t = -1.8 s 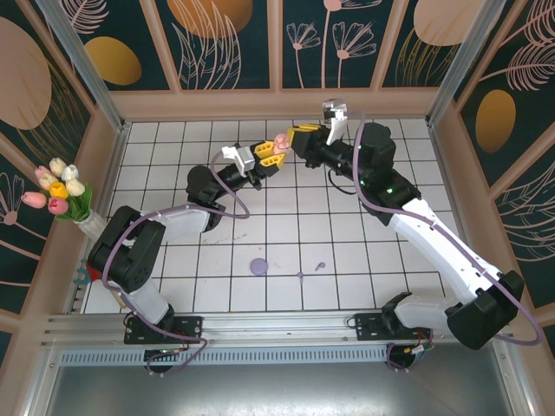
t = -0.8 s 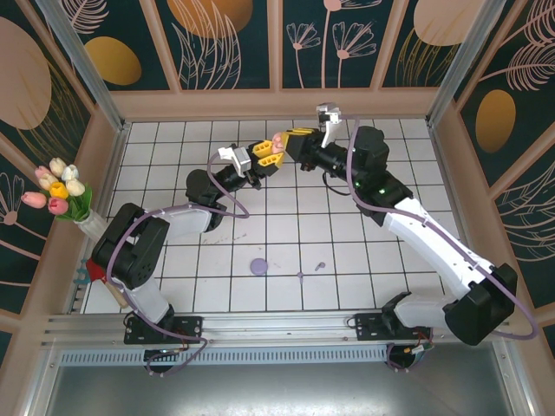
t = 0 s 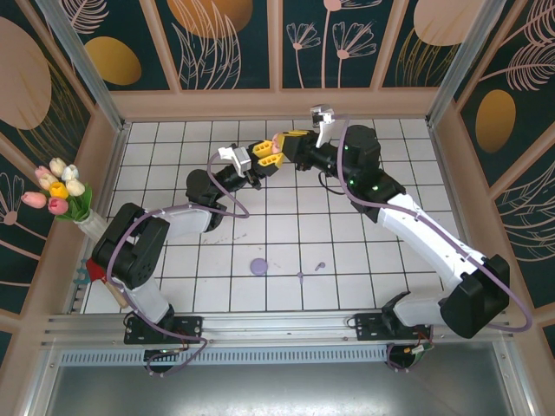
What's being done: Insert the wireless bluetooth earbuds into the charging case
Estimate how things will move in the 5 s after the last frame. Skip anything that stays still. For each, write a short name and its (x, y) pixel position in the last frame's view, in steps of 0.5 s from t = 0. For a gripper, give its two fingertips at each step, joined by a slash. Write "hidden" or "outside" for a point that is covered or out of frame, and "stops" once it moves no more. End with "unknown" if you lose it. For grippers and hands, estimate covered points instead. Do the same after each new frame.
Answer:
pink earbud charging case: (279, 144) (279, 144) (279, 144) (280, 144) (280, 145) (281, 145) (282, 146) (285, 153) (289, 159) (293, 162) (293, 173)
robot's left gripper: (279, 146)/(282, 153) (279, 146)/(282, 153) (279, 146)/(282, 152) (279, 146)/(282, 153) (279, 147)/(282, 153) (279, 147)/(282, 153) (279, 149)/(282, 155) (284, 157)/(287, 163) (286, 148)/(289, 152) (293, 162)/(296, 161) (289, 175)/(293, 172)
robot's right gripper: (281, 137)/(284, 135) (279, 140)/(282, 138) (277, 140)/(280, 138) (276, 143)/(279, 140) (274, 144)/(282, 138) (286, 122)/(298, 117) (283, 98)/(295, 100) (278, 140)/(288, 140) (326, 135)/(338, 141) (325, 169)/(336, 176) (317, 174)/(329, 181)

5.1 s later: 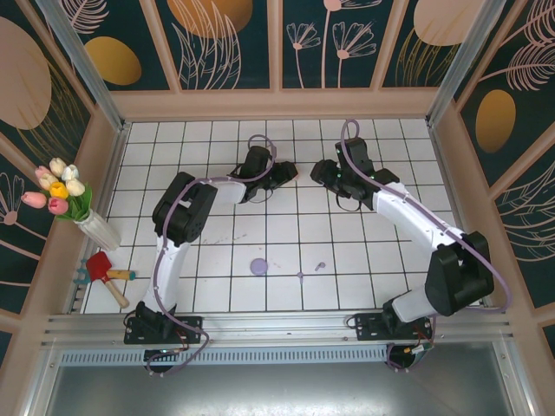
purple earbud charging case: (258, 266) (258, 266) (258, 266) (258, 266) (258, 266) (258, 266) (272, 249) (290, 228) (298, 230) (298, 237) (298, 237)
robot's left gripper: (287, 176)/(295, 171) (269, 168)/(283, 161) (214, 147)/(243, 141) (185, 157)/(215, 146) (178, 161)/(208, 148) (176, 162)/(205, 147) (178, 162)/(207, 147) (194, 162)/(221, 150) (214, 172)/(238, 160) stops
robot's right gripper: (316, 173)/(329, 181) (305, 185)/(321, 192) (276, 227)/(295, 230) (248, 250)/(271, 252) (246, 261)/(268, 264) (248, 263)/(267, 265) (253, 262)/(267, 263) (283, 222)/(297, 225) (298, 216)/(311, 219) (293, 220)/(310, 224) (287, 224)/(306, 229)

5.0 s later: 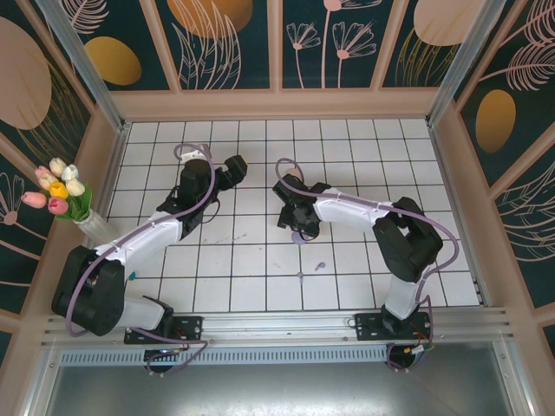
robot's left gripper: (216, 171)/(239, 160) (215, 170)/(238, 158) (215, 171)/(238, 159) (217, 171)/(239, 159) (217, 172)/(240, 159) (218, 172)/(240, 160) (214, 175)/(237, 162) (211, 175)/(234, 162) (208, 177)/(231, 164) (205, 179)/(228, 163) (204, 179)/(227, 163)

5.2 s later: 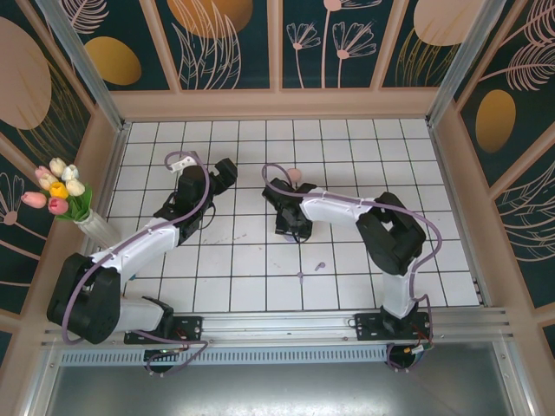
purple earbud charging case: (292, 234) (297, 221) (299, 206) (292, 187) (285, 181) (284, 180) (283, 179) (283, 179) (283, 179) (283, 179) (289, 180)
robot's left gripper: (205, 178)/(227, 163) (220, 184)/(241, 176) (239, 197)/(255, 194) (253, 196)/(265, 197) (266, 191)/(275, 191) (273, 184)/(280, 183) (276, 180)/(283, 179) (279, 179)/(284, 178) (282, 178)/(285, 178) (282, 180)/(285, 180) (289, 180)/(291, 182)
robot's right gripper: (286, 230)/(300, 232) (293, 219)/(306, 222) (296, 200)/(308, 206) (288, 179)/(298, 188) (282, 172)/(291, 182) (280, 171)/(289, 181) (278, 170)/(287, 180) (278, 171)/(287, 181) (280, 172)/(288, 182) (287, 157)/(299, 172) (312, 170)/(325, 175)

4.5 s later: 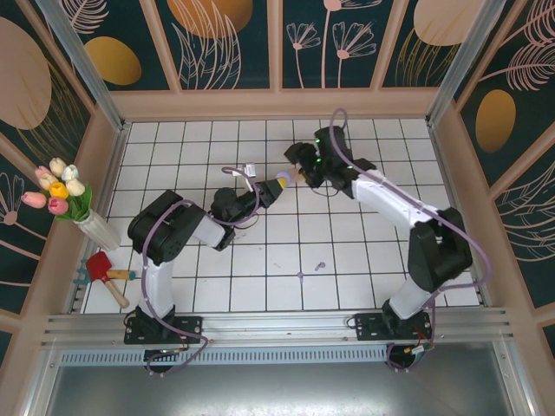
robot's right gripper: (288, 156)/(299, 171) (311, 171)/(325, 175) (303, 179)/(314, 179) (297, 183)/(307, 184) (307, 181)/(316, 184) (302, 175)/(310, 175) (297, 175)/(304, 176) (302, 175)/(309, 177) (303, 178)/(310, 178) (302, 181)/(308, 181) (301, 184)/(306, 184)

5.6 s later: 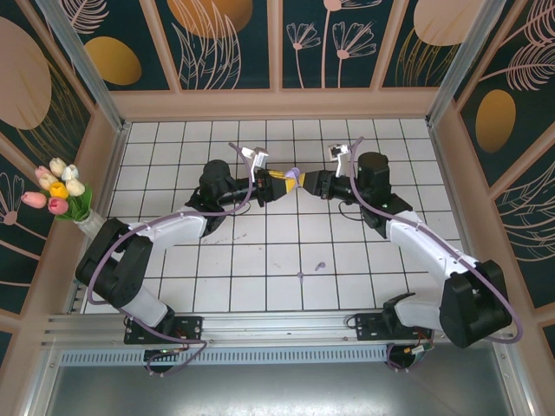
robot's left gripper: (292, 179)/(294, 181) (292, 179)/(294, 181) (292, 179)/(294, 181) (292, 179)/(294, 181) (292, 178)/(294, 180) (292, 177)/(295, 181) (290, 175)/(296, 182) (285, 173)/(297, 184) (285, 152)/(298, 167) (282, 174)/(291, 185) (285, 184)/(292, 194)
robot's right gripper: (299, 177)/(304, 177) (299, 177)/(304, 177) (298, 179)/(302, 179) (297, 179)/(301, 178) (299, 178)/(299, 178) (299, 179)/(299, 179) (300, 179)/(300, 179) (305, 179)/(305, 179) (304, 181)/(304, 180) (304, 186)/(304, 186) (300, 190)/(301, 190)

